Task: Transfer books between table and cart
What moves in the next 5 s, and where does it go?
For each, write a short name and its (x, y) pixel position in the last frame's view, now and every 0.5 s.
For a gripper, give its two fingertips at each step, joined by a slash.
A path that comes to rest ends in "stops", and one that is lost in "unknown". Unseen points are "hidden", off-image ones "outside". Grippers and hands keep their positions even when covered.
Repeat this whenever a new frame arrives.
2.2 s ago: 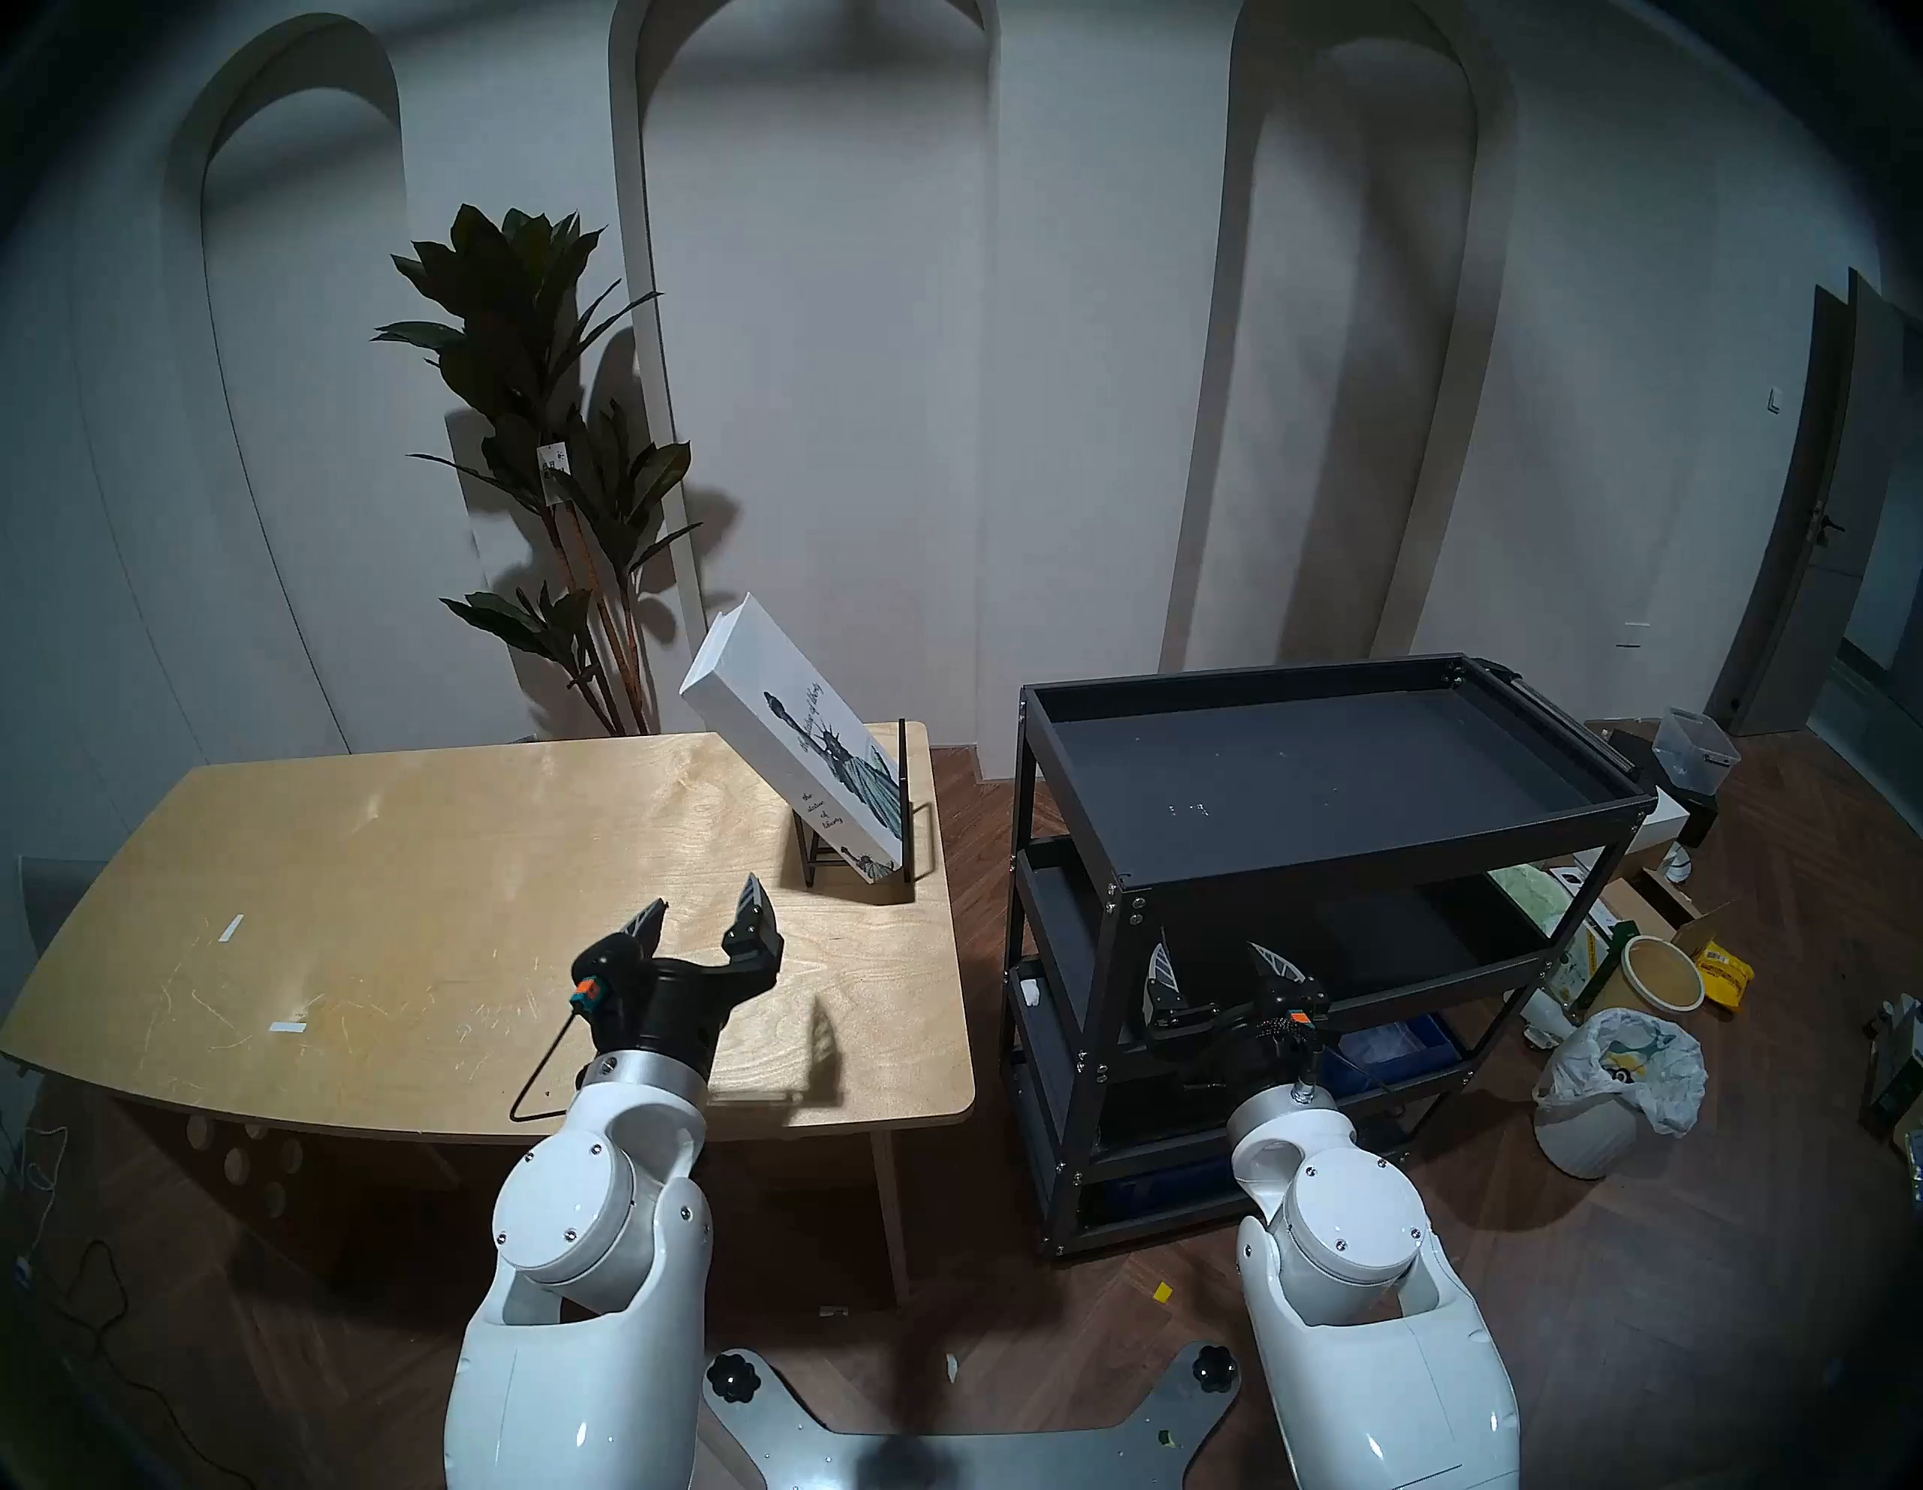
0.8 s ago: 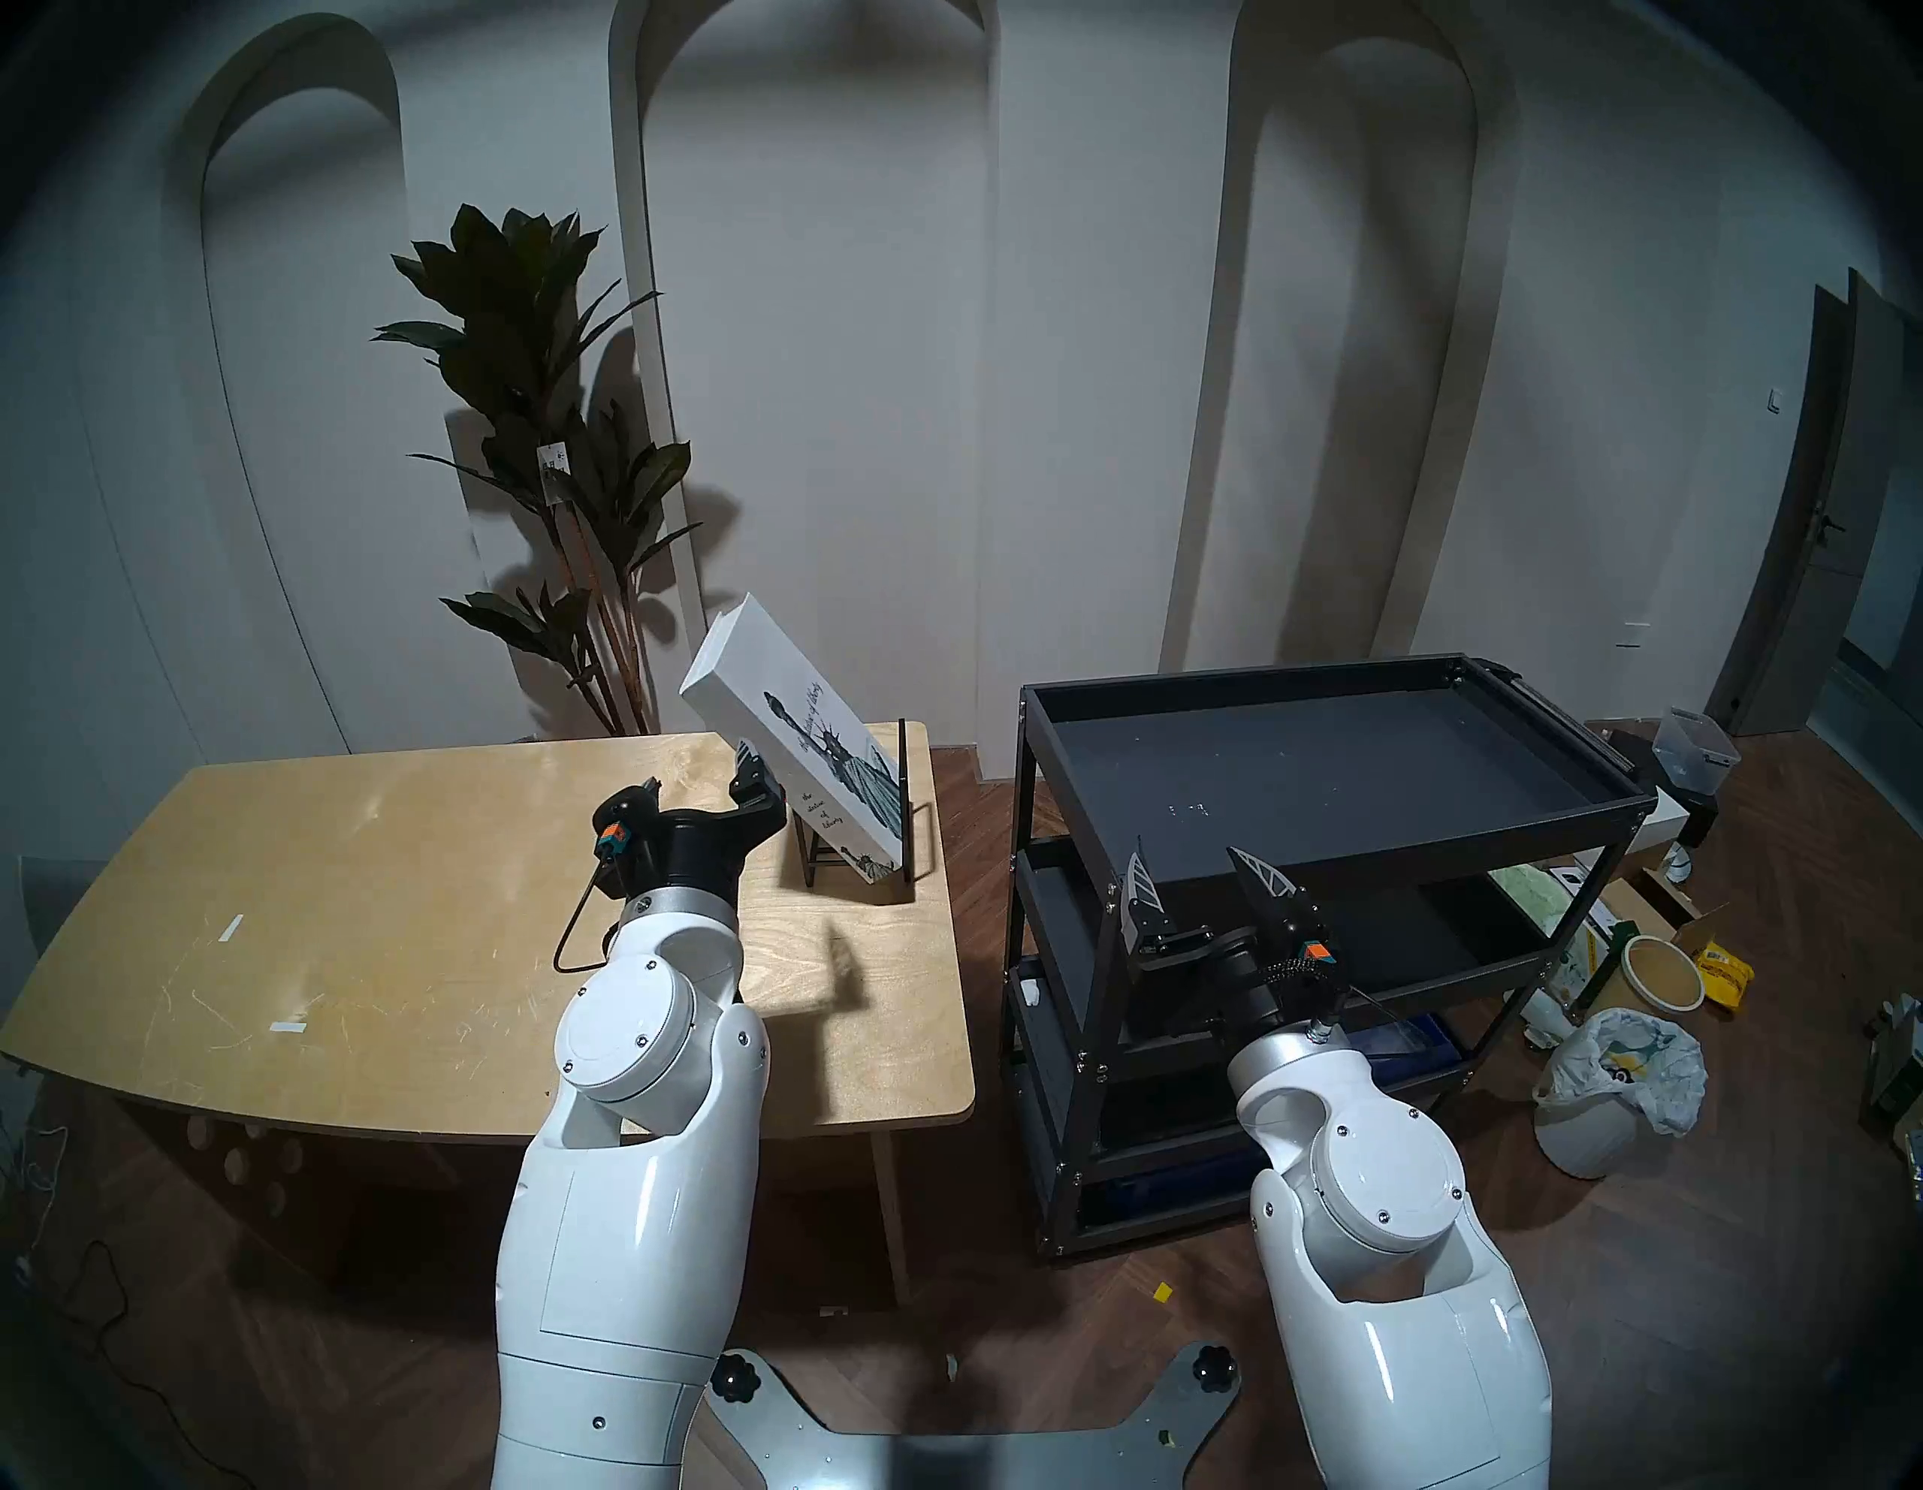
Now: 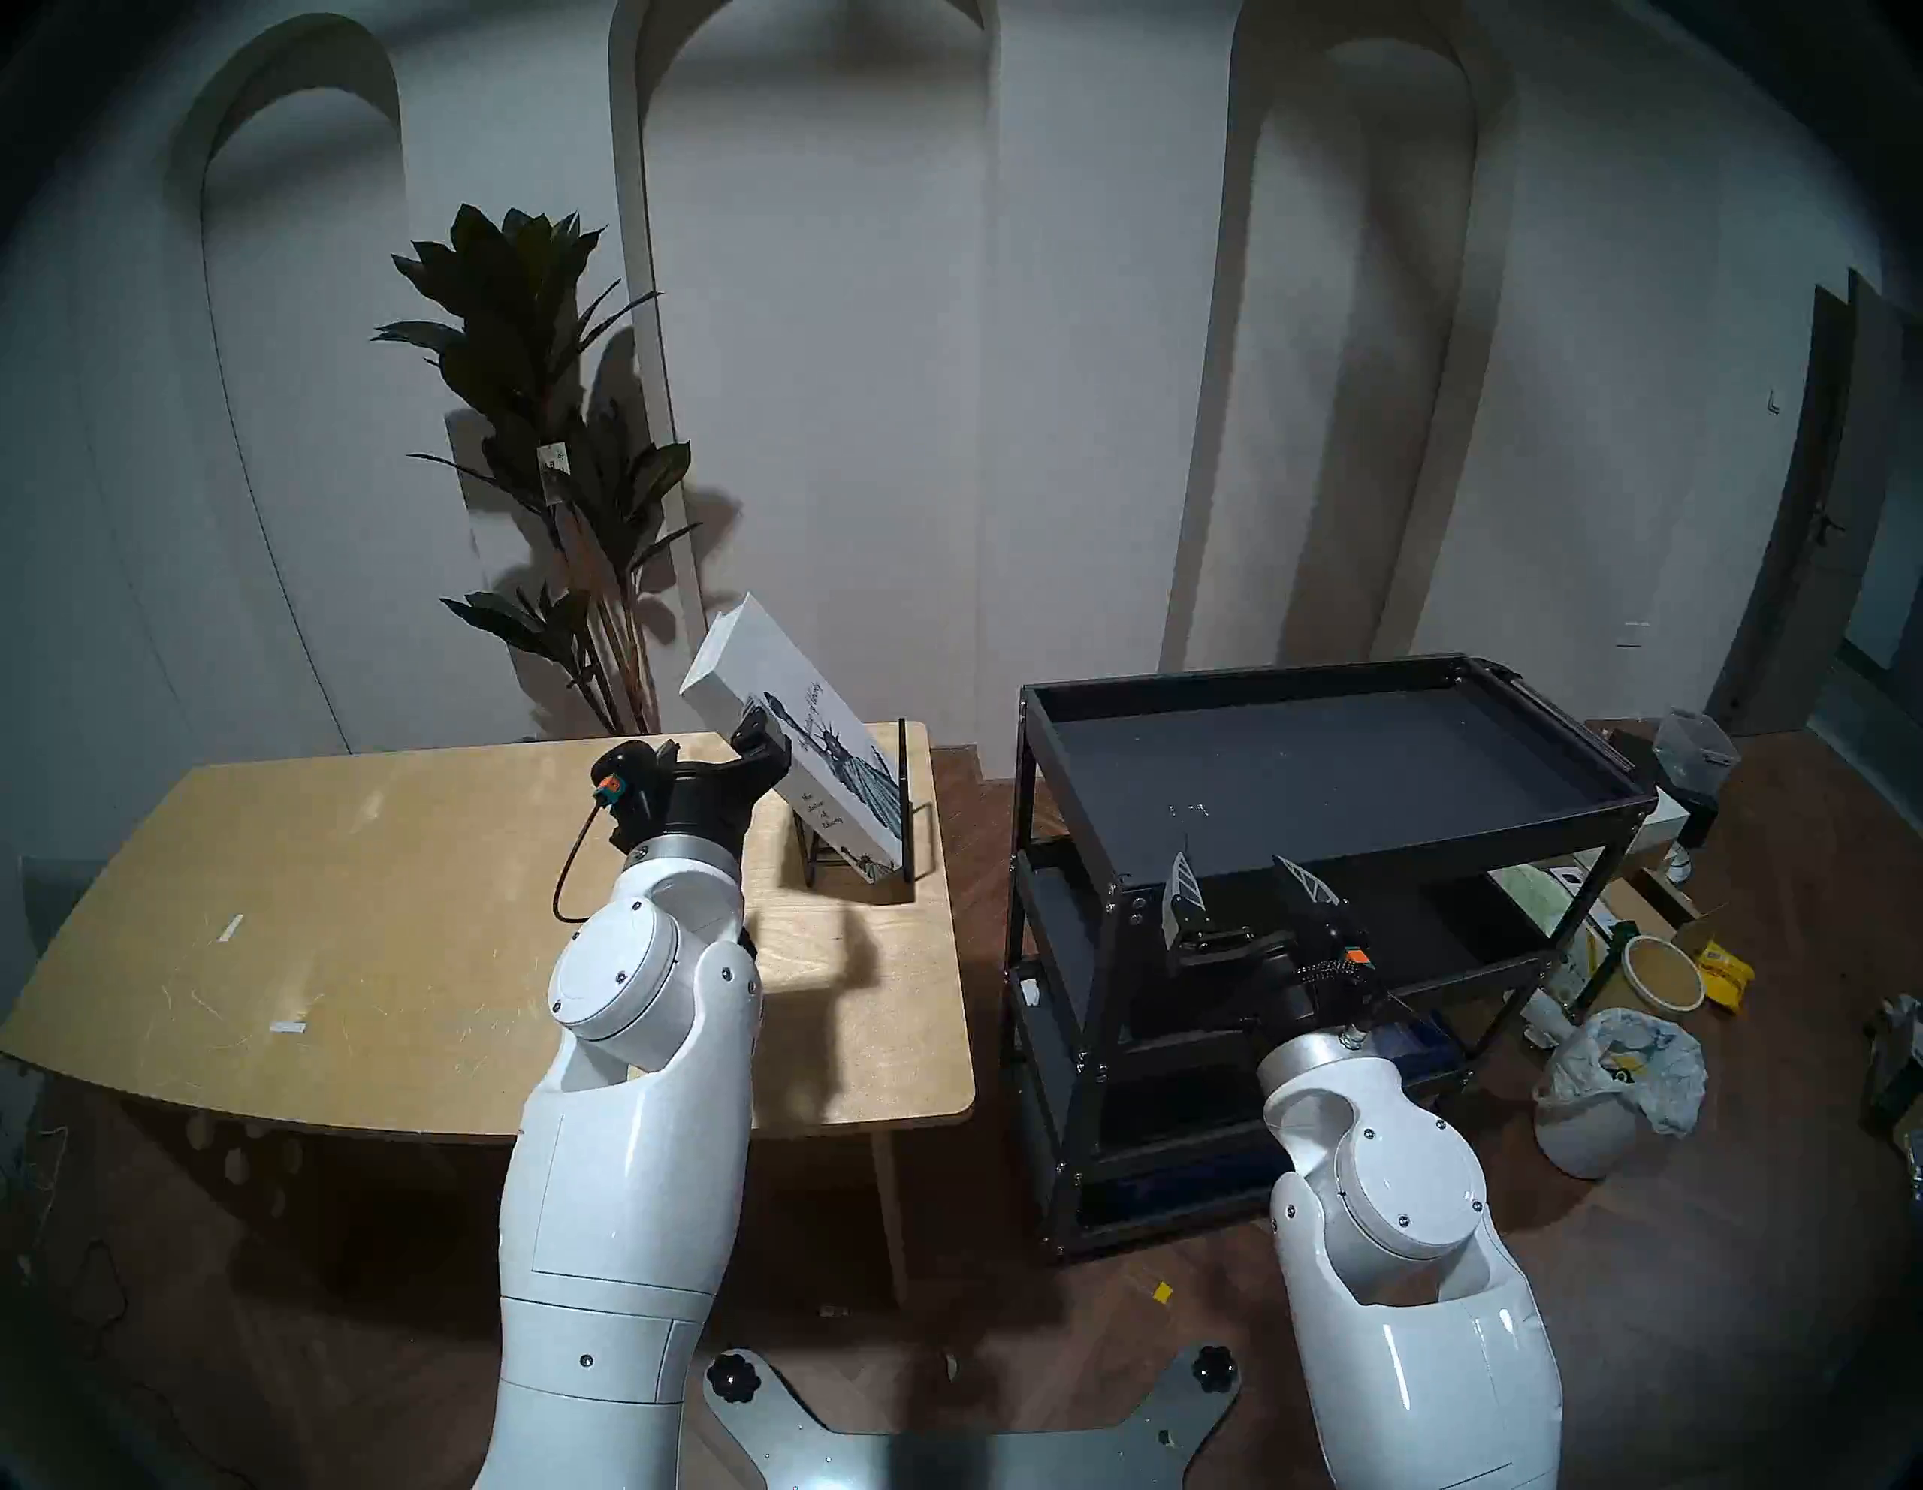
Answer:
white book: (802, 739) (802, 739) (802, 739) (802, 739) (802, 739) (802, 739) (799, 739) (795, 735) (799, 721) (794, 688) (763, 652)
robot's left gripper: (664, 743)/(740, 700) (672, 728)/(747, 685) (669, 711)/(743, 668) (673, 717)/(745, 674) (670, 700)/(741, 658) (671, 694)/(742, 652) (679, 695)/(748, 654) (697, 679)/(732, 657) (713, 661)/(746, 642) (710, 624)/(746, 605) (669, 583)/(709, 561)
robot's right gripper: (1260, 855)/(1169, 854) (1268, 862)/(1178, 859) (1261, 859)/(1171, 857) (1259, 857)/(1168, 856) (1254, 856)/(1164, 855) (1252, 854)/(1162, 852) (1249, 856)/(1159, 854) (1250, 854)/(1160, 852) (1252, 855)/(1162, 853) (1250, 858)/(1160, 856) (1203, 813)/(1111, 825)

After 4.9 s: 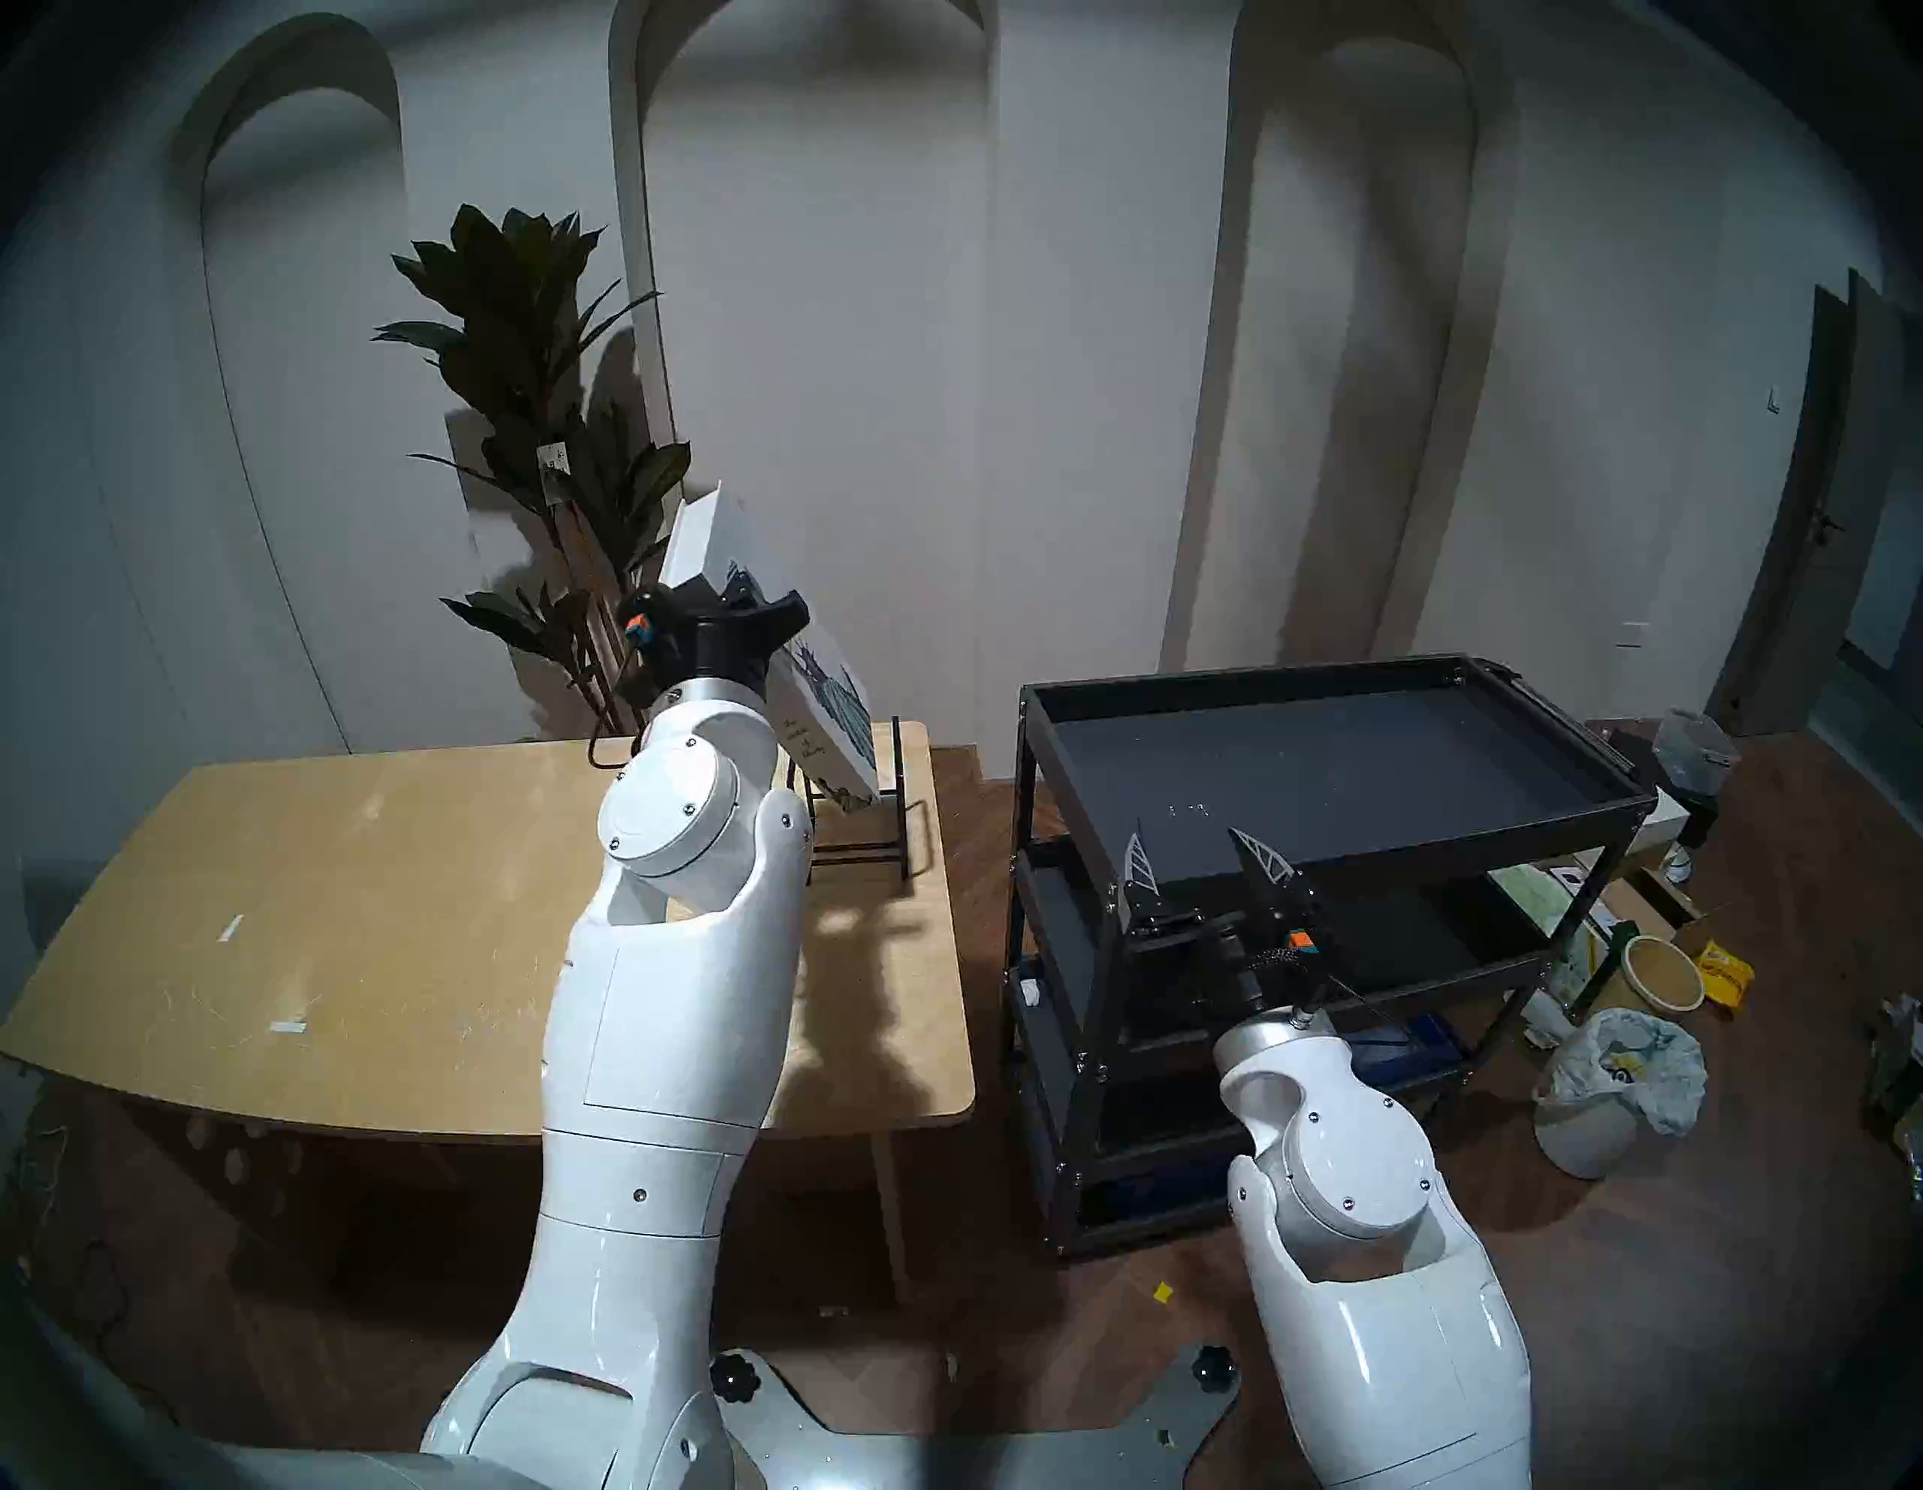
white book: (772, 652) (727, 652) (736, 607) (762, 622) (789, 639) (814, 659) (840, 680) (856, 686) (856, 662) (855, 644) (883, 619)
robot's left gripper: (681, 582)/(720, 561) (625, 577)/(663, 553) (633, 511)/(674, 487) (668, 514)/(713, 491) (701, 535)/(748, 512) (731, 555)/(778, 535) (763, 579)/(810, 561) (782, 580)/(829, 567) (788, 549)/(838, 536) (787, 540)/(837, 526) (795, 533)/(850, 519)
robot's right gripper: (1217, 830)/(1126, 837) (1138, 773)/(1044, 803) (989, 829)/(911, 885) (933, 812)/(853, 862) (910, 770)/(823, 806) (899, 746)/(809, 773) (889, 724)/(800, 750) (881, 709)/(793, 733) (882, 679)/(792, 700) (880, 666)/(788, 685) (852, 664)/(792, 677)

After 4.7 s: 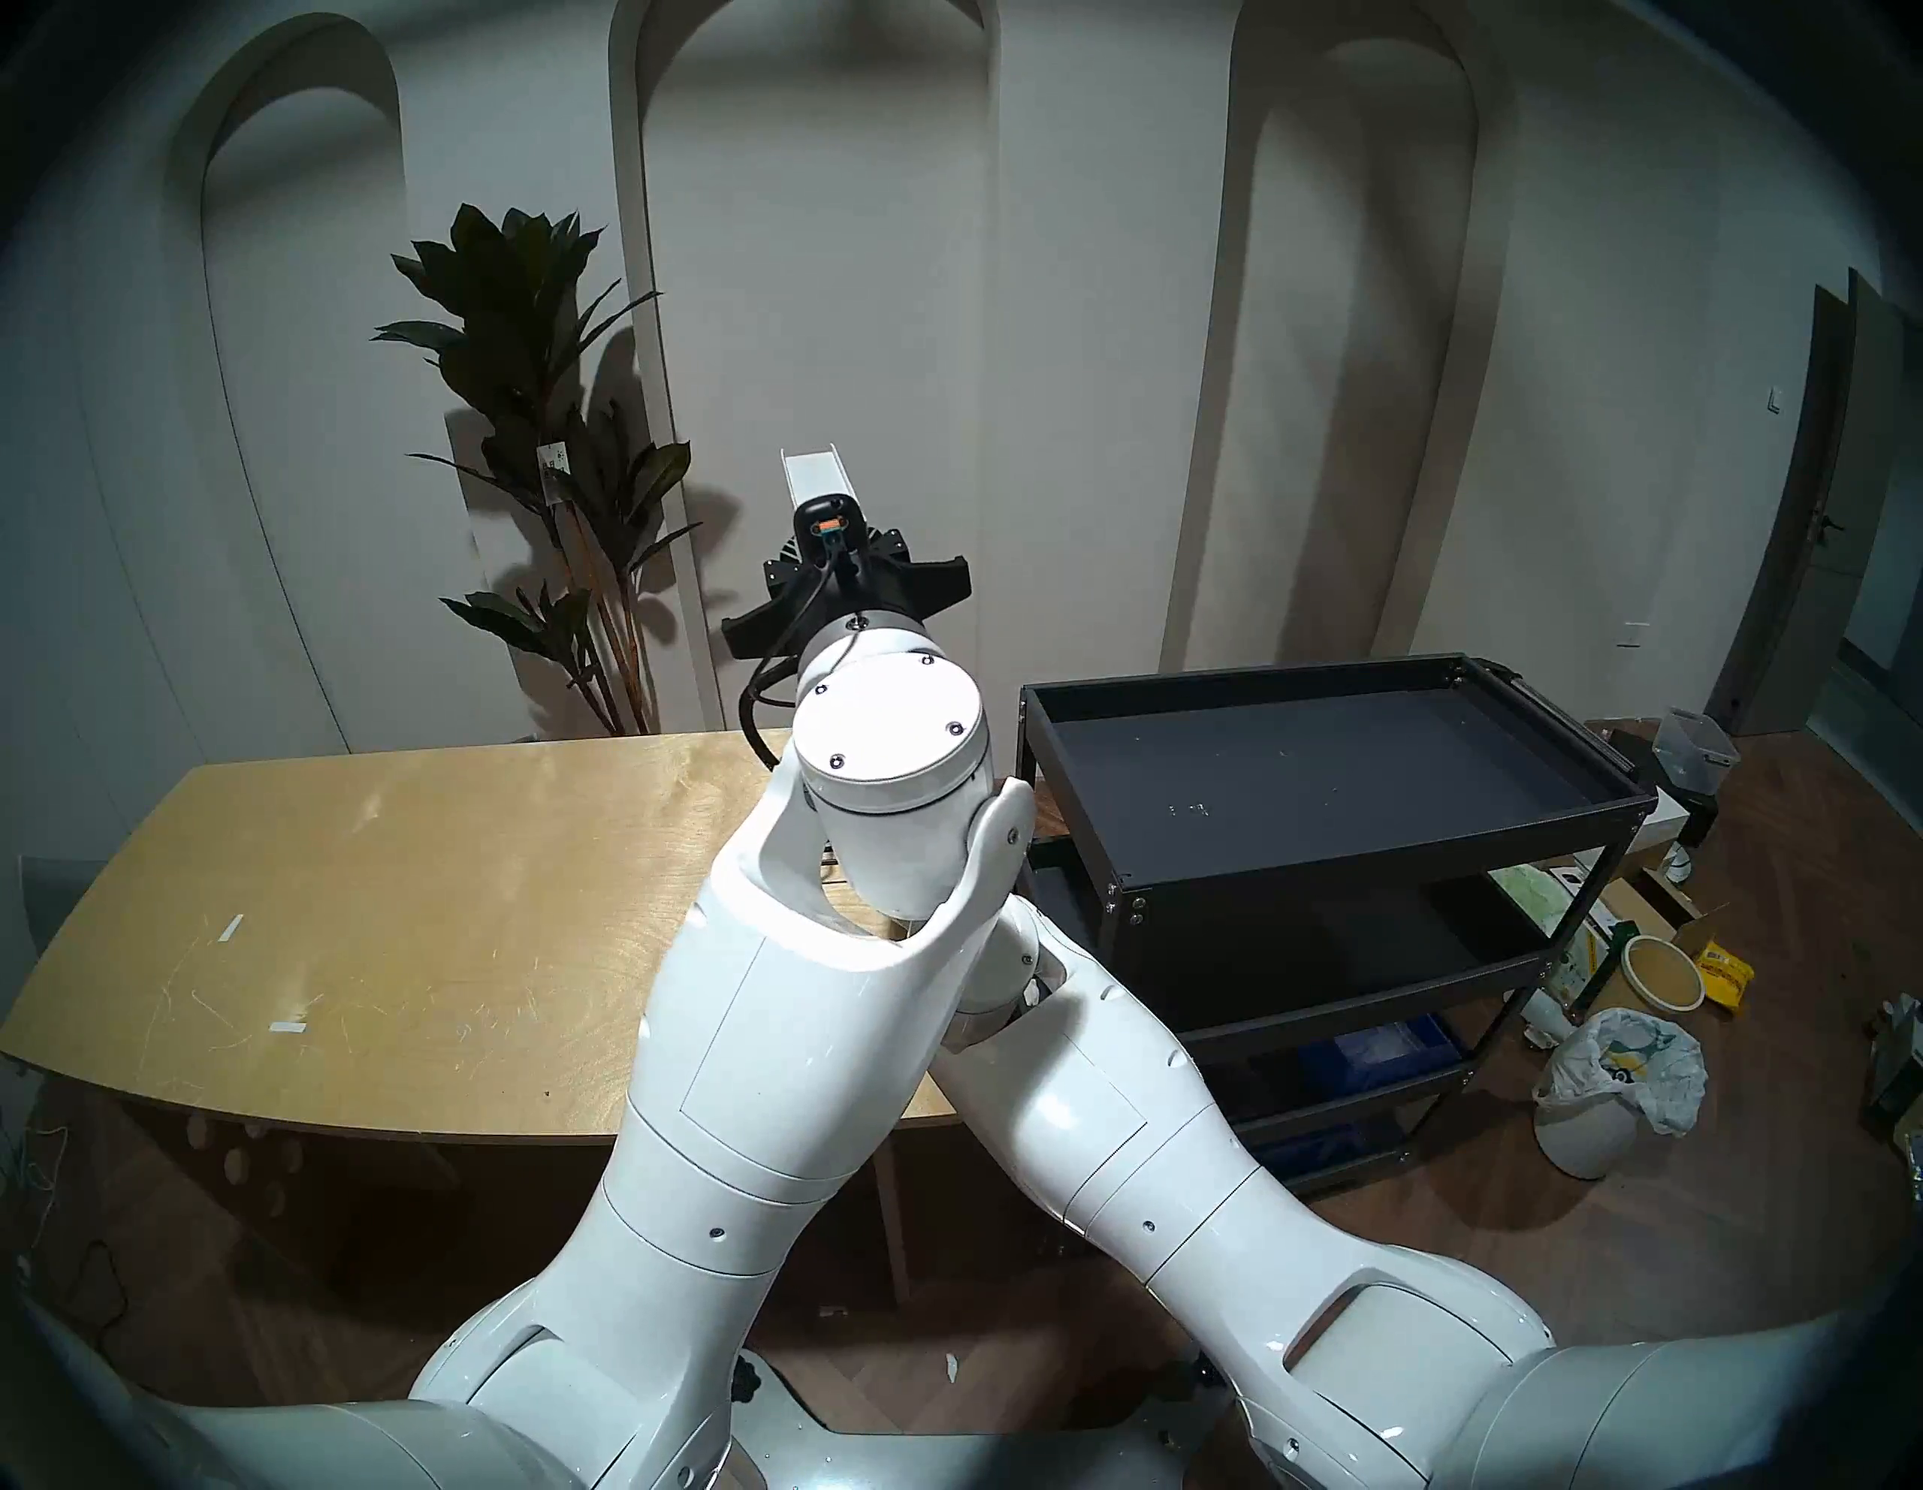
white book: (856, 643) (901, 603) (956, 573) (1050, 582) (1145, 591) (1207, 610) (1157, 661) (1154, 674) (1139, 677) stops
robot's left gripper: (791, 540)/(842, 526) (802, 515)/(871, 498) (857, 393)/(1003, 356) (783, 253)/(967, 177) (623, 449)/(759, 393) (517, 581)/(622, 534) (537, 620)/(632, 582) (565, 632)/(660, 599) (568, 641)/(662, 609) stops
robot's right gripper: (872, 664)/(781, 685) (855, 646)/(795, 657) (919, 598)/(862, 601) (1089, 536)/(1034, 536) (1218, 542)/(1167, 540) (1200, 628)/(1155, 631) (1149, 670)/(1110, 681) (1153, 683)/(1117, 695) (1124, 695)/(1089, 707) stops

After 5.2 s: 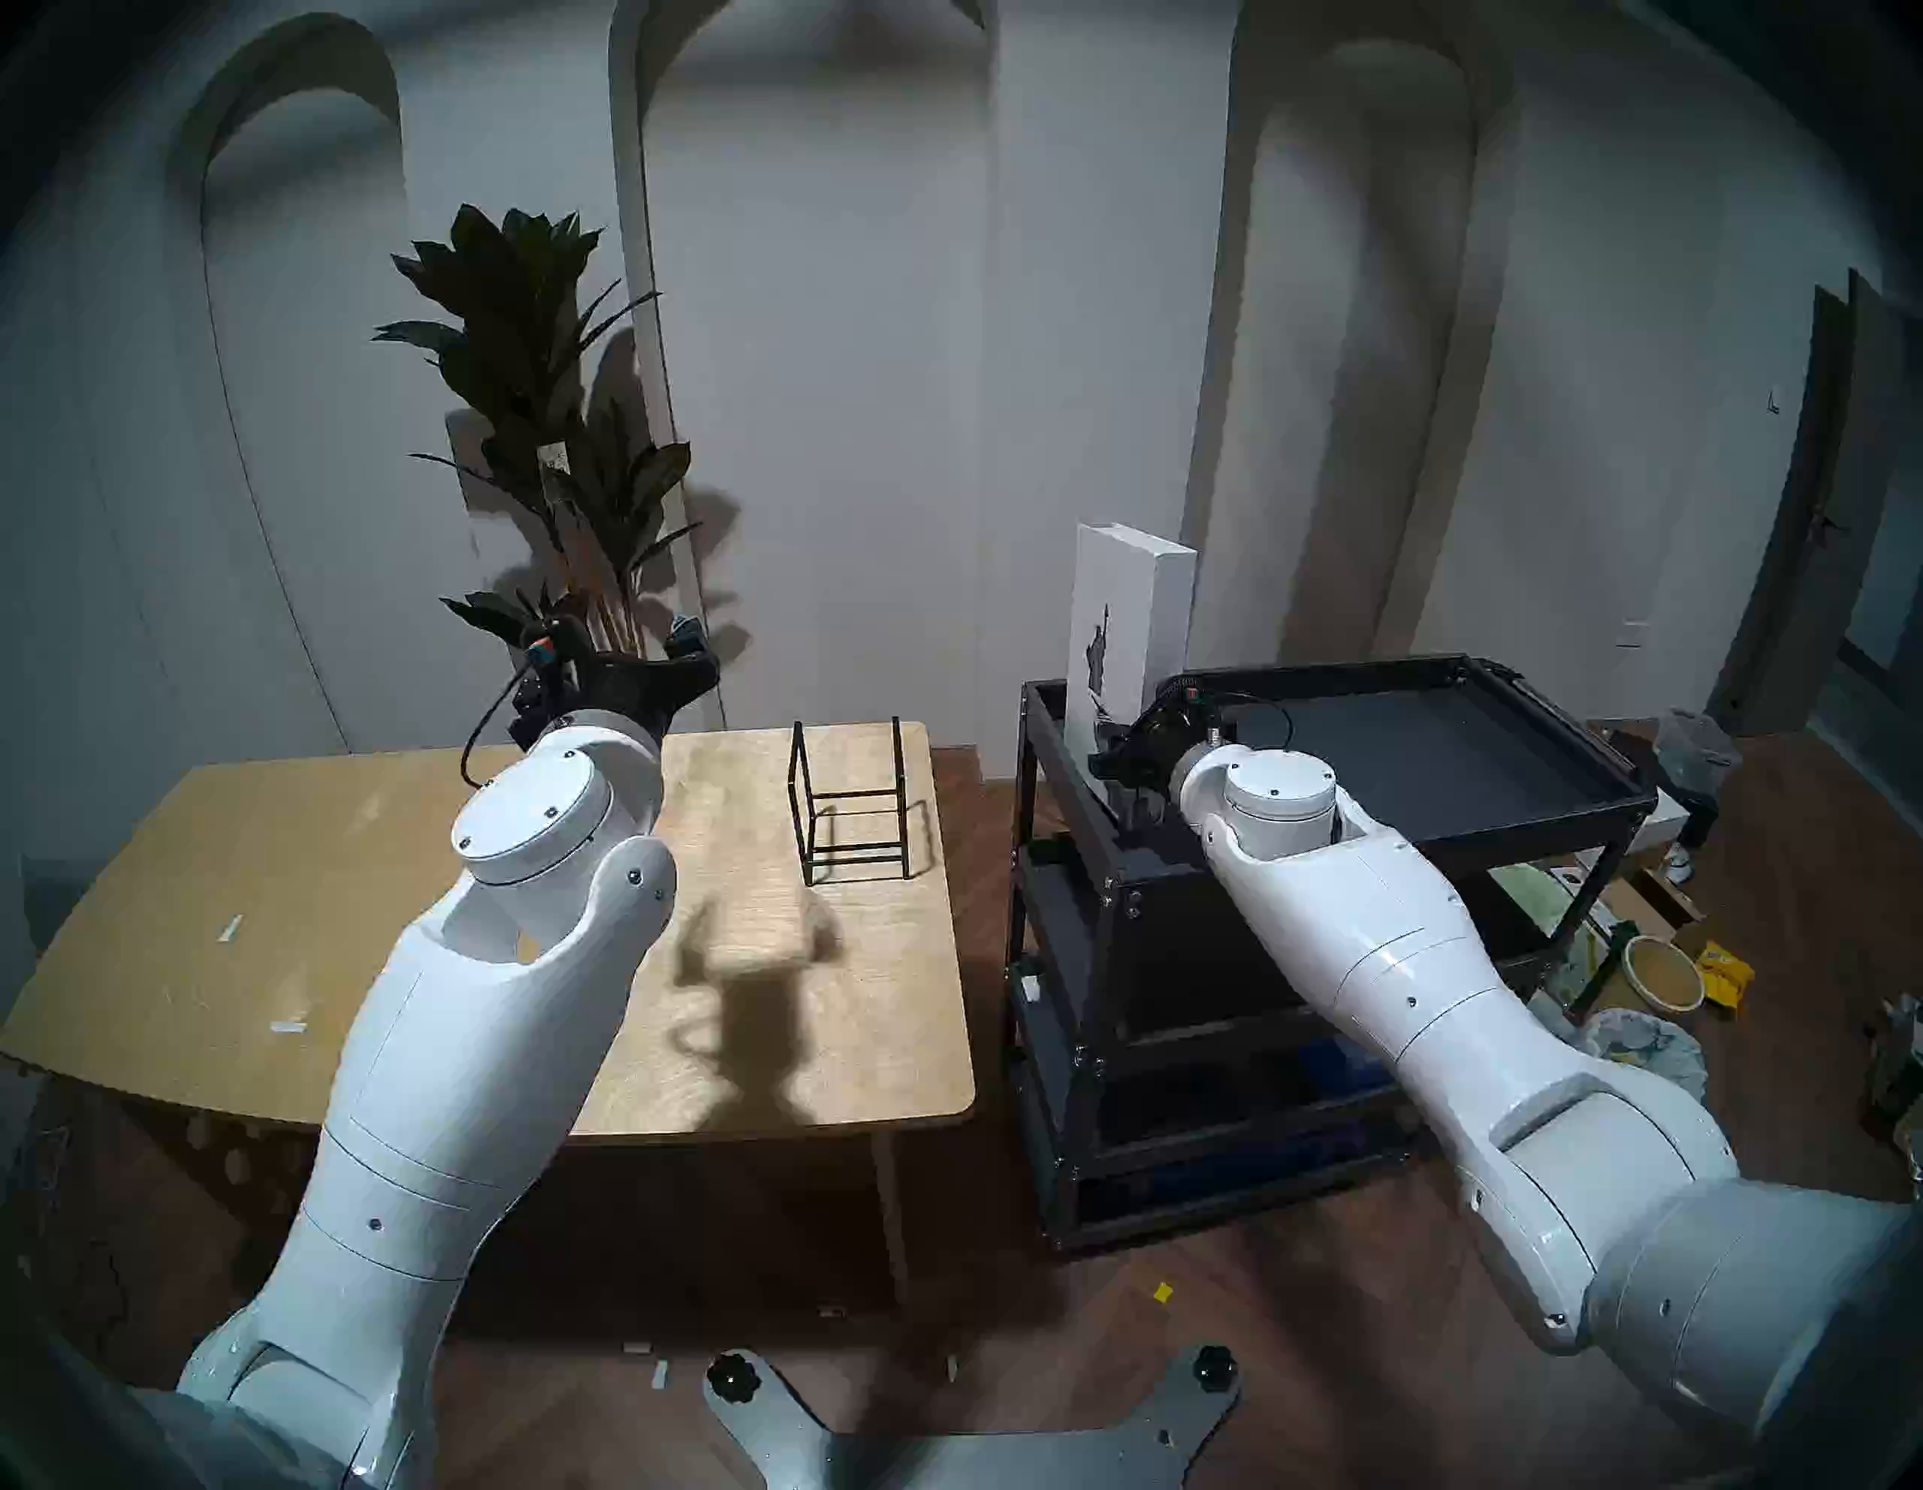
white book: (1130, 673) (1132, 674) (1135, 675) (1140, 677) (1163, 683) (1177, 686) stops
robot's left gripper: (574, 654)/(666, 621) (581, 653)/(672, 621) (587, 653)/(678, 620) (586, 653)/(677, 620) (598, 657)/(690, 625) (607, 654)/(700, 623) (615, 655)/(709, 625) stops
robot's right gripper: (1121, 709)/(1083, 718) (1128, 714)/(1091, 721) (1136, 720)/(1102, 725) (1137, 722)/(1103, 728) (1154, 767)/(1121, 773) (1170, 775)/(1136, 780) (1172, 780)/(1138, 784) (1183, 804)/(1147, 808) (1207, 804)/(1134, 812) (1217, 806)/(1143, 812) (1231, 762)/(1153, 766)

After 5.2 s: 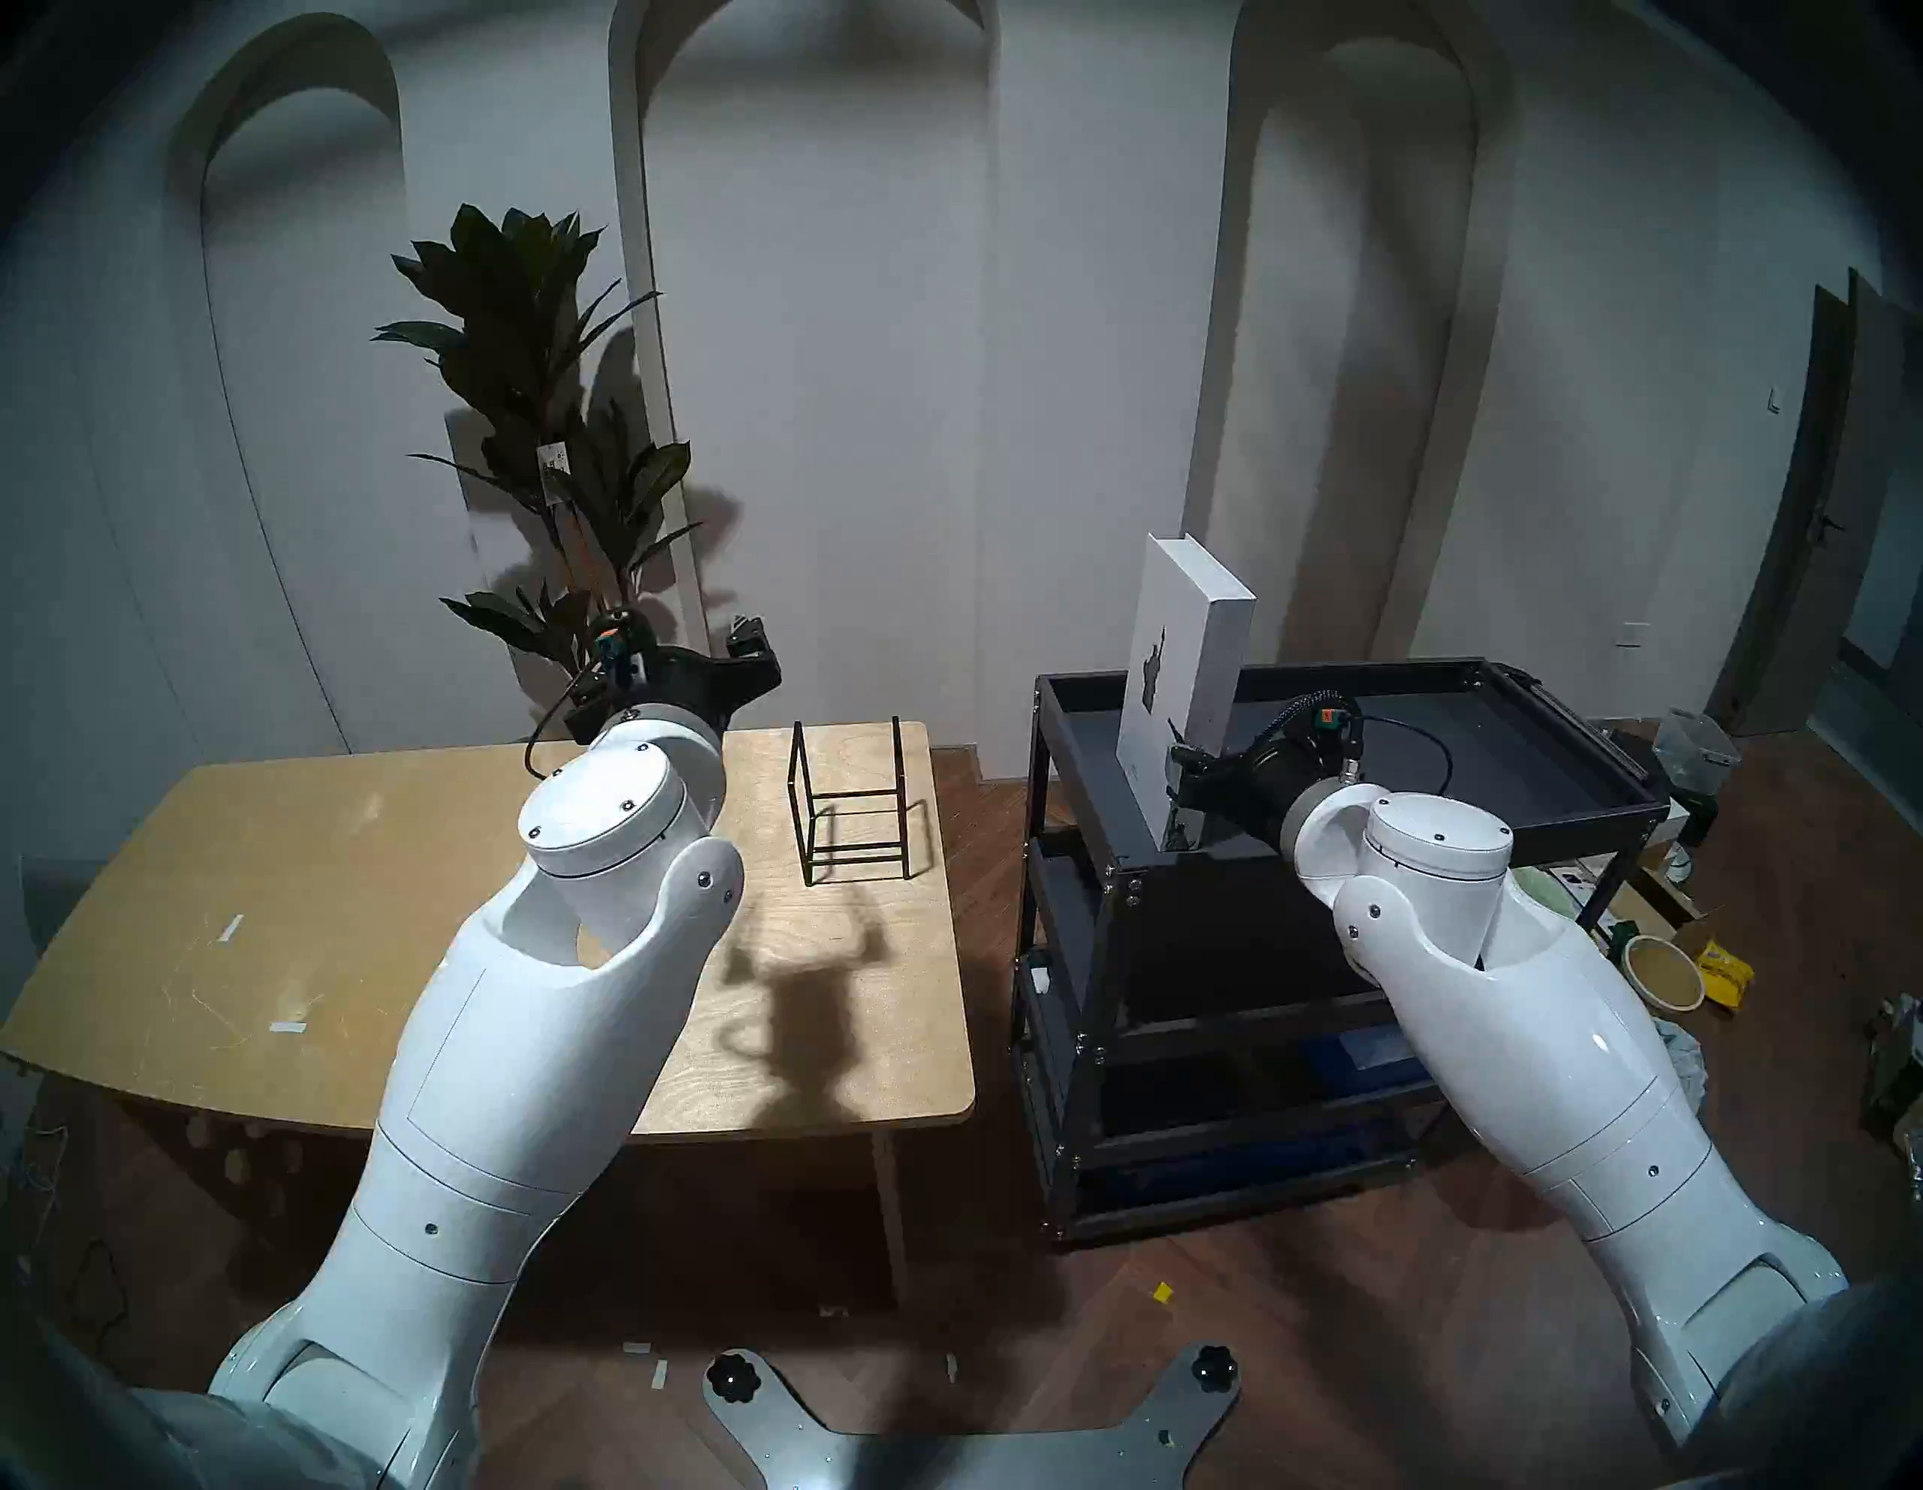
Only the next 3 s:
robot's left gripper: (629, 648)/(724, 619) (624, 640)/(721, 615) (613, 663)/(710, 641) (616, 684)/(712, 664) (593, 689)/(688, 665) stops
robot's right gripper: (1240, 743)/(1160, 746) (1274, 721)/(1189, 720) (1298, 726)/(1213, 723) (1301, 771)/(1227, 765) (1264, 741)/(1196, 733) (1274, 713)/(1193, 705) (1274, 738)/(1186, 731)

